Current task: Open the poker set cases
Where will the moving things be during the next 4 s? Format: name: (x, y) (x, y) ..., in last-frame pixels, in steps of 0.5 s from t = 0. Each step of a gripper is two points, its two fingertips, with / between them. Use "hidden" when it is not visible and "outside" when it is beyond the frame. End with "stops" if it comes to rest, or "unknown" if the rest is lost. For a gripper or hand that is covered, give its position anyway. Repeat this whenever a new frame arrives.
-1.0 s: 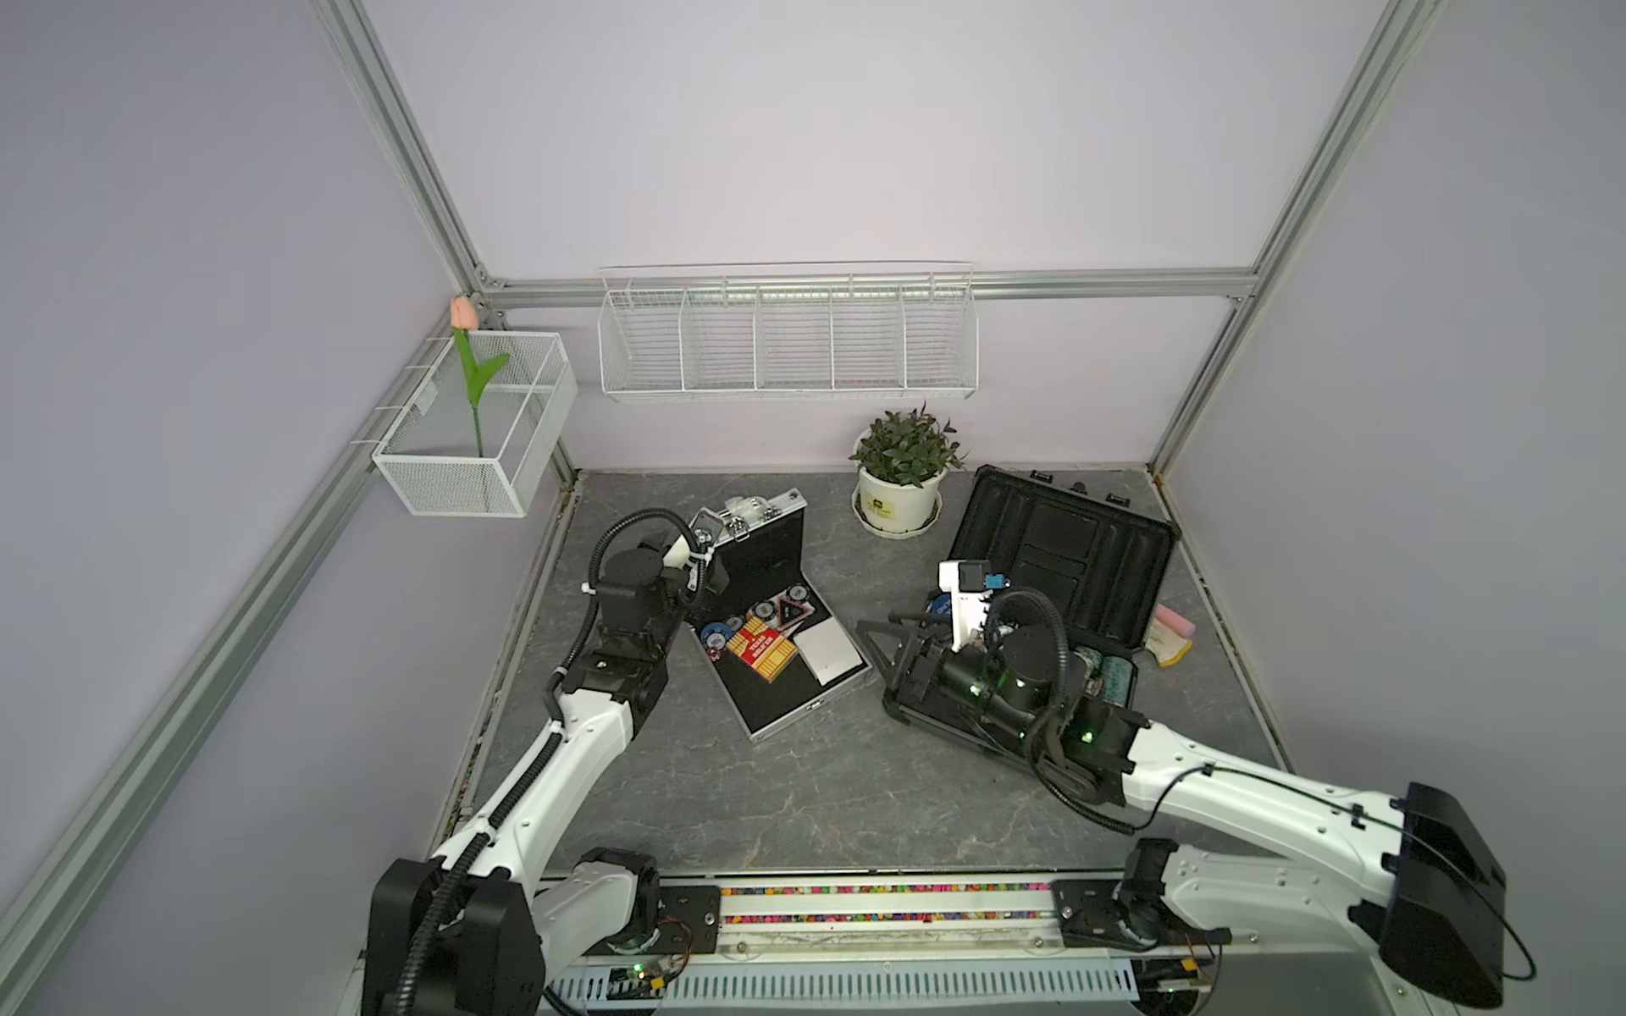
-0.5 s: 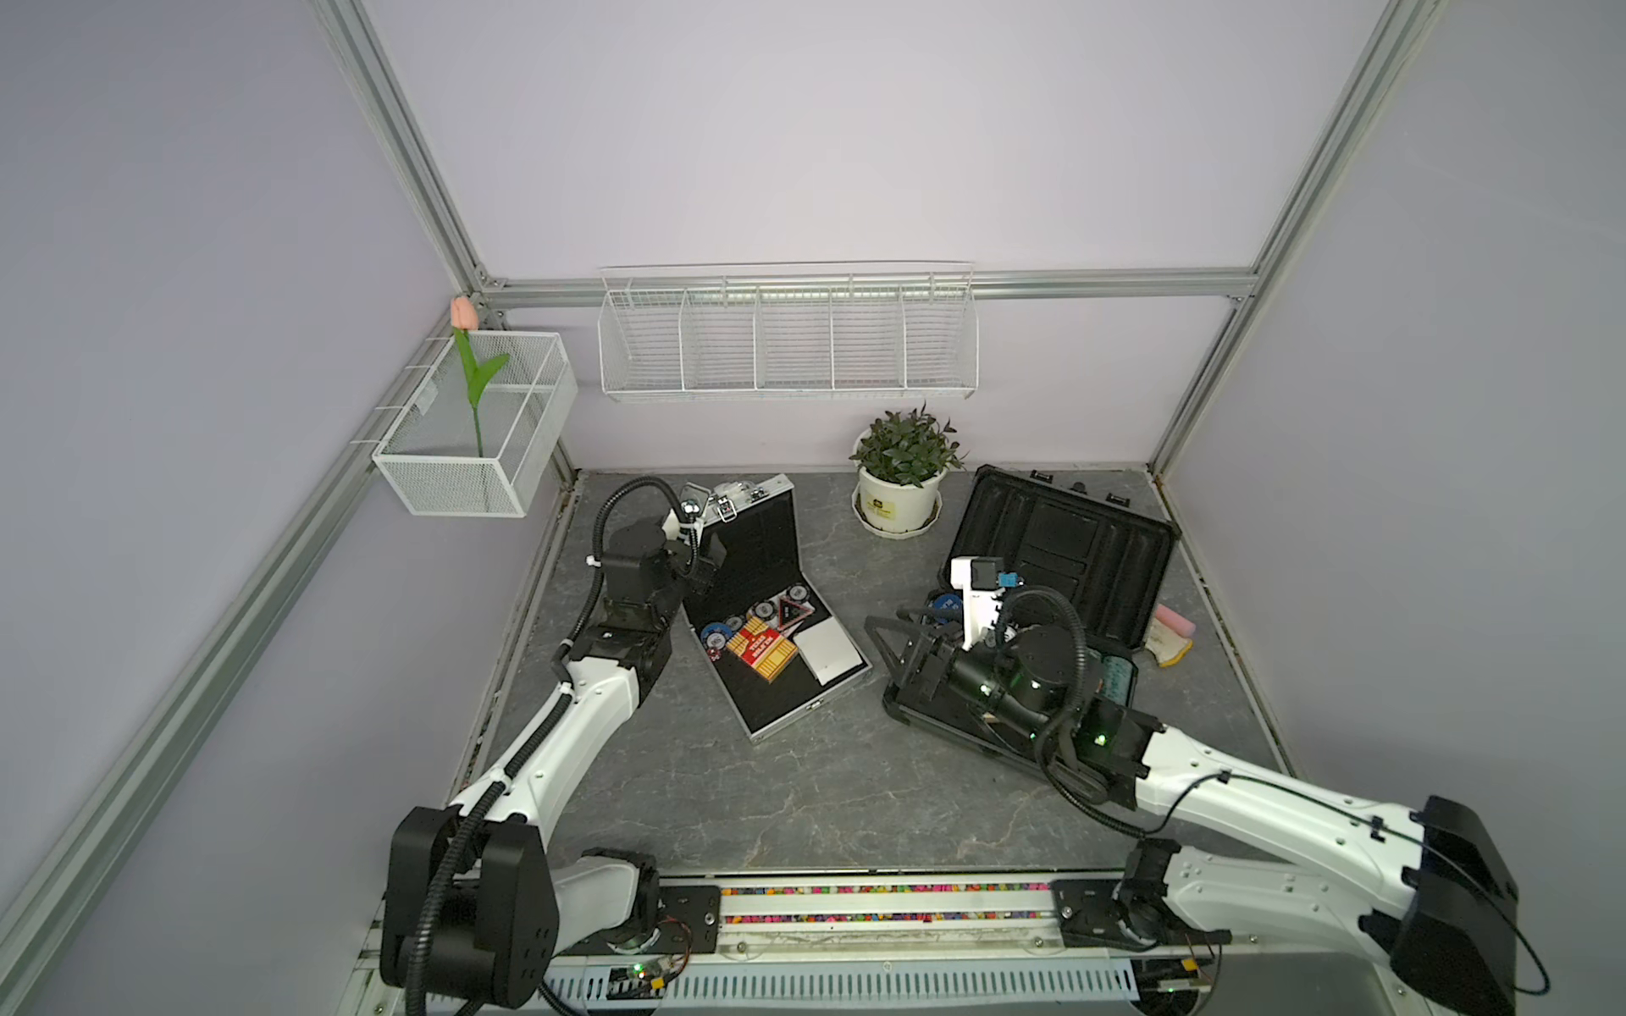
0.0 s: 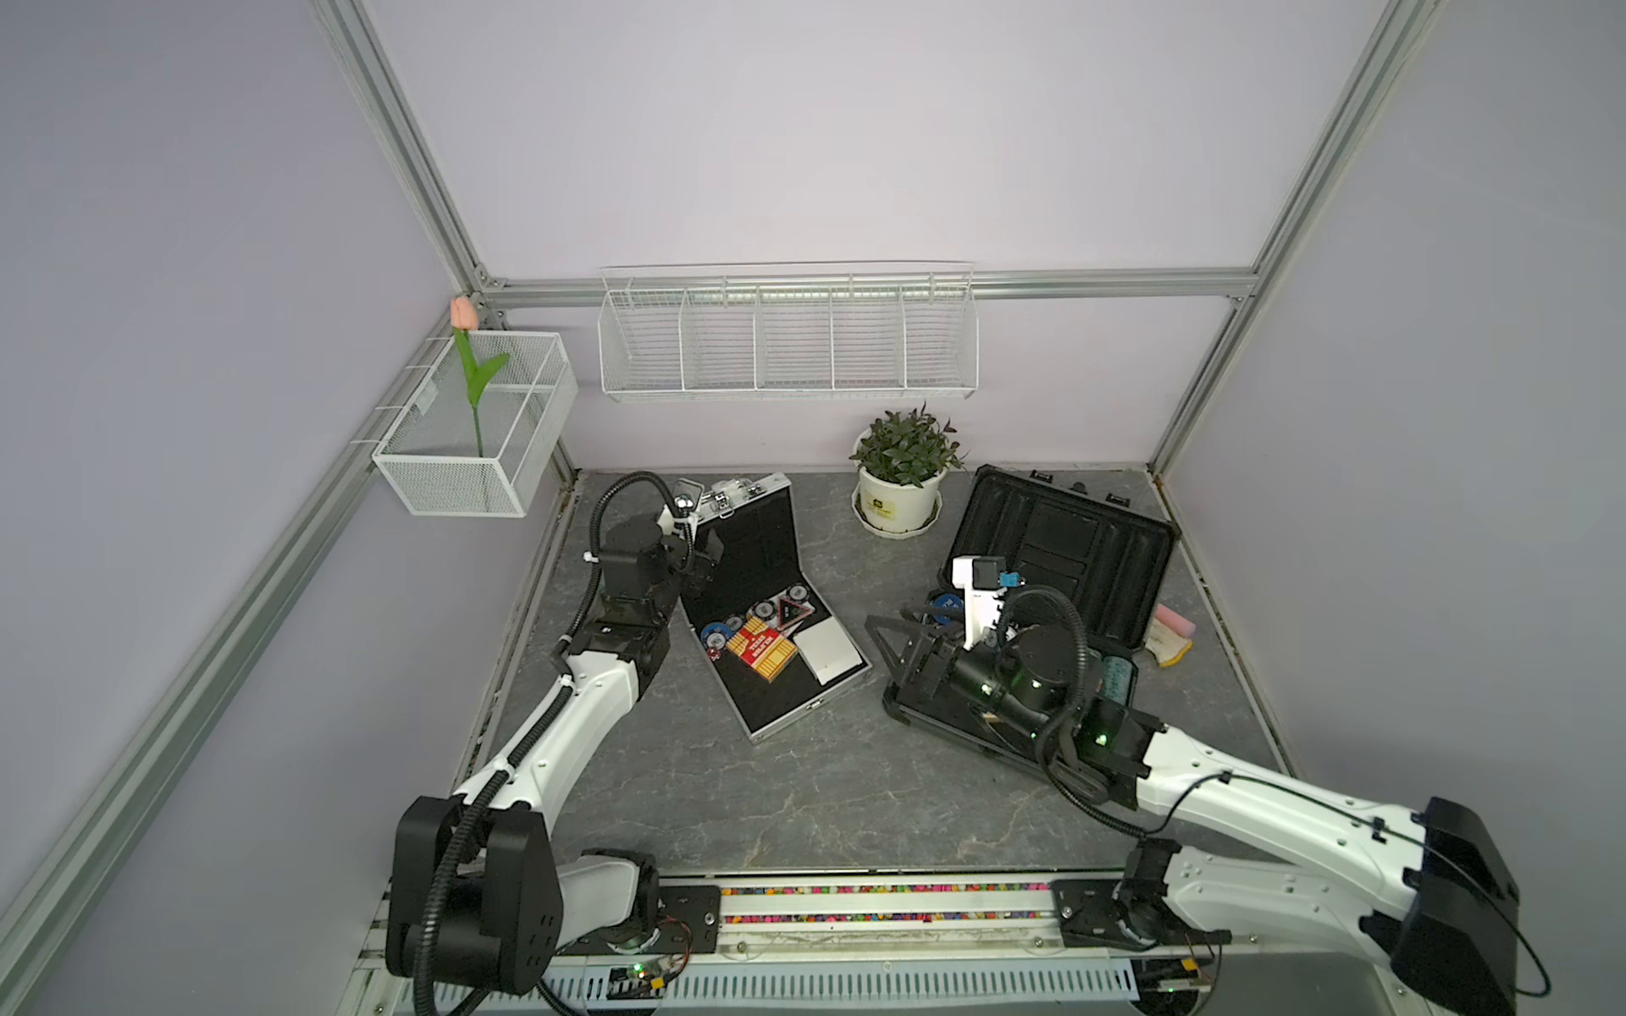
robot's left gripper: (656, 516)/(709, 532) (639, 500)/(707, 518) (605, 493)/(674, 494) (581, 566)/(647, 545) (570, 627)/(632, 602) (593, 614)/(657, 596) stops
robot's right gripper: (867, 619)/(901, 608) (869, 622)/(908, 610) (927, 552)/(992, 539) (1138, 562)/(1227, 583) (1128, 636)/(1202, 658) (1120, 636)/(1189, 659) (1078, 614)/(1141, 623) (1074, 601)/(1129, 607) (1076, 599)/(1131, 606)

